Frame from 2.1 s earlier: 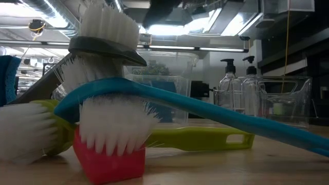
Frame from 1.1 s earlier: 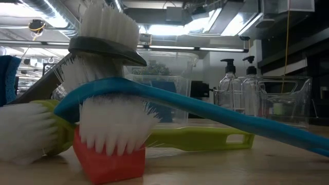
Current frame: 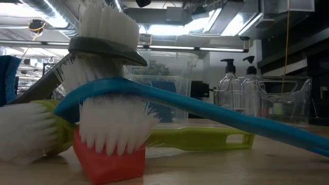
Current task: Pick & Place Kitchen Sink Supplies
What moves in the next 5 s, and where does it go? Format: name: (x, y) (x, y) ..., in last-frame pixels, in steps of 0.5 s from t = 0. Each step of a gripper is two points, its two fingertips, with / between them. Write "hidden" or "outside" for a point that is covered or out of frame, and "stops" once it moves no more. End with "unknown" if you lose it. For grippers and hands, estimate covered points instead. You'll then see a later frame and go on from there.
blue sponge: (5, 85) (5, 85) (5, 85) (5, 85) (5, 85) (5, 85) (5, 85) (8, 86) (10, 88) (36, 75) (51, 69)
left gripper: outside outside outside (14, 34)/(1, 22) (18, 40)/(2, 27) (24, 50)/(4, 37) (12, 53)/(1, 42) (6, 67)/(0, 60) (9, 72)/(0, 67) (22, 57)/(35, 55) (35, 52)/(50, 51)
right gripper: (85, 0)/(141, 7) (70, 12)/(142, 24) (53, 24)/(140, 38) (52, 33)/(141, 45) (55, 38)/(141, 47) (57, 40)/(141, 48) (59, 43)/(142, 49) (61, 46)/(142, 50) (61, 46)/(142, 50) (56, 41)/(140, 49) (54, 38)/(136, 50)

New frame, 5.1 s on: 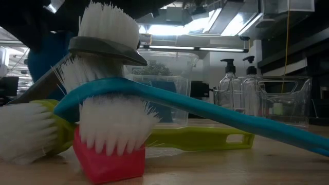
blue sponge: (54, 67) (55, 67) (60, 69) (60, 69) (57, 66) (59, 55) (90, 23) (127, 4) (127, 6) (93, 14) (85, 14)
left gripper: (38, 51)/(54, 50) (38, 51)/(55, 50) (44, 47)/(59, 50) (43, 45)/(59, 49) (38, 45)/(55, 47) (37, 43)/(56, 40) (65, 24)/(82, 15) (88, 4)/(105, 0) outside (62, 11)/(80, 6) (63, 20)/(77, 9)
right gripper: (53, 37)/(135, 50) (54, 36)/(134, 50) (57, 39)/(136, 52) (58, 41)/(137, 53) (57, 40)/(135, 52) (61, 34)/(136, 48) (83, 11)/(149, 25) (98, 0)/(157, 6) outside (90, 3)/(145, 16) (92, 4)/(148, 19)

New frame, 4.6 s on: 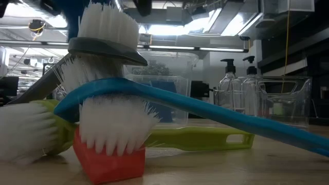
blue sponge: (88, 15) (85, 13) (87, 12) (90, 4) (89, 2) (91, 6) (80, 22) (73, 30) (72, 30) (77, 30) (106, 26)
left gripper: (62, 11)/(80, 6) (63, 22)/(77, 9) (67, 18)/(80, 8) (71, 13)/(84, 3) (72, 13)/(85, 2) (75, 14)/(86, 6) (70, 22)/(77, 23) (66, 31)/(73, 28) (66, 31)/(75, 27) (63, 31)/(78, 18) outside
right gripper: (90, 3)/(145, 16) (93, 4)/(149, 19) (93, 2)/(148, 11) (95, 0)/(150, 4) outside outside (97, 9)/(152, 23) (93, 22)/(145, 35) (93, 23)/(144, 35) (93, 24)/(130, 32) (117, 18)/(142, 22)

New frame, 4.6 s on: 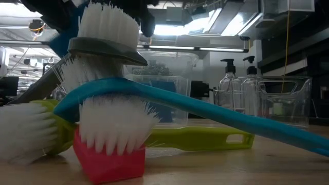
blue sponge: (79, 30) (112, 26) (146, 21) (162, 36) (165, 63) (167, 84) (164, 92) (160, 96) (152, 99) stops
right gripper: (94, 25)/(126, 31) (122, 16)/(145, 19) (151, 8)/(165, 8) (164, 21)/(173, 20) (166, 50)/(174, 47) (166, 72)/(174, 69) (163, 79)/(171, 76) (161, 81)/(169, 77) (160, 80)/(168, 75) (166, 66)/(176, 59) (180, 42)/(196, 33)

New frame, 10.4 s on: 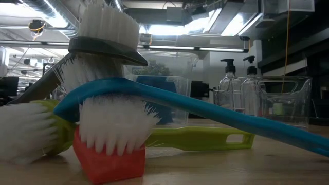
clear pump bottle: hidden hidden hidden hidden hidden hidden (101, 17) (152, 44) (164, 61) (170, 65) (171, 72)
left gripper: outside outside outside outside outside outside outside outside (149, 12)/(163, 8) (155, 15)/(169, 11) (156, 19)/(170, 17)

